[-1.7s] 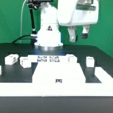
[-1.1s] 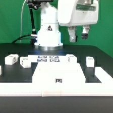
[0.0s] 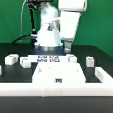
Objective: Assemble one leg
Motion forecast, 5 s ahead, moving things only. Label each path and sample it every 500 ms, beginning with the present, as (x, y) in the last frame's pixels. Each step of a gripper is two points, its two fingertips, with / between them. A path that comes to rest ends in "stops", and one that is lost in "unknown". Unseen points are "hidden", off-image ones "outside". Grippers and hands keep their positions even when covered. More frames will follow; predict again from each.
white square tabletop: (59, 73) (59, 73) (59, 73) (59, 73) (59, 73) (58, 73) (57, 72) (60, 73) (64, 73) (70, 75) (74, 76)
gripper: (67, 52)/(69, 48) (66, 54)/(67, 50) (62, 61)/(62, 56) (61, 64)/(61, 59) (59, 70)/(60, 64) (59, 69)/(59, 65) (59, 68)/(59, 67) (59, 68)/(59, 67) (60, 68)/(60, 68) (64, 69)/(64, 68) (74, 71)/(73, 71)

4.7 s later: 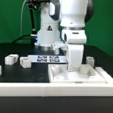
white square tabletop: (73, 75) (75, 76) (77, 76) (78, 77) stops
gripper: (68, 70)/(68, 69) (74, 72)/(74, 71) (74, 73)/(73, 70) (75, 75)/(72, 68) (77, 68)/(74, 62) (78, 61)/(76, 56) (76, 60)/(83, 56) (79, 61)/(92, 58) (82, 60)/(98, 59) (84, 60)/(100, 59) (83, 59)/(99, 59)

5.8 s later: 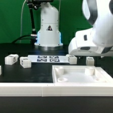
white table leg with tags: (90, 62) (90, 62) (90, 62) (89, 62) (89, 62) (89, 53) (90, 49) (92, 48) (95, 45) (96, 46) (97, 48)
gripper: (83, 58)/(98, 58) (81, 62)/(96, 63) (81, 63)/(95, 63) (85, 63)/(92, 63) (85, 63)/(92, 63) (86, 49)/(93, 49) (88, 51)/(95, 51) (90, 49)/(97, 48) (92, 44)/(100, 43) (92, 45)/(100, 44) (93, 43)/(102, 42)

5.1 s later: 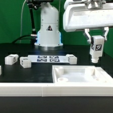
white table leg with tags: (97, 49) (99, 59) (101, 64) (102, 64) (101, 63) (102, 64) (103, 65) (101, 67) stops
gripper: (93, 43)/(102, 42) (97, 51)/(105, 50) (97, 60)/(106, 59) (98, 56)/(108, 55) (97, 57)/(106, 56) (97, 58)/(106, 57) (99, 59)/(108, 58) (98, 61)/(107, 60) (97, 62)/(106, 62) (92, 64)/(110, 62) (91, 64)/(111, 62)

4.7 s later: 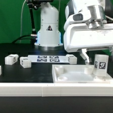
white table leg with tags: (101, 67) (101, 67) (101, 67) (101, 67) (100, 67) (100, 67) (100, 67) (100, 68) (101, 68) (102, 69) (103, 69)
gripper: (91, 64)/(111, 62) (92, 60)/(112, 58) (92, 59)/(112, 57) (94, 60)/outside (92, 62)/(112, 59) (95, 62)/(108, 60) (95, 62)/(105, 61) (95, 62)/(105, 62) (97, 62)/(105, 63) (93, 63)/(110, 63) (95, 64)/outside

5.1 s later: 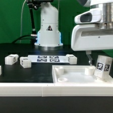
white table leg with tags: (103, 69) (103, 69) (102, 68) (102, 68) (100, 69) (101, 69) (101, 70) (101, 70) (101, 70) (101, 70) (100, 70)
gripper: (95, 64)/outside (97, 64)/outside (100, 64)/(109, 63) (98, 65)/(107, 64) (95, 65)/(106, 65) (97, 65)/(105, 66) (97, 64)/(108, 66) (93, 64)/outside (94, 64)/outside (92, 65)/outside (96, 65)/(106, 65)

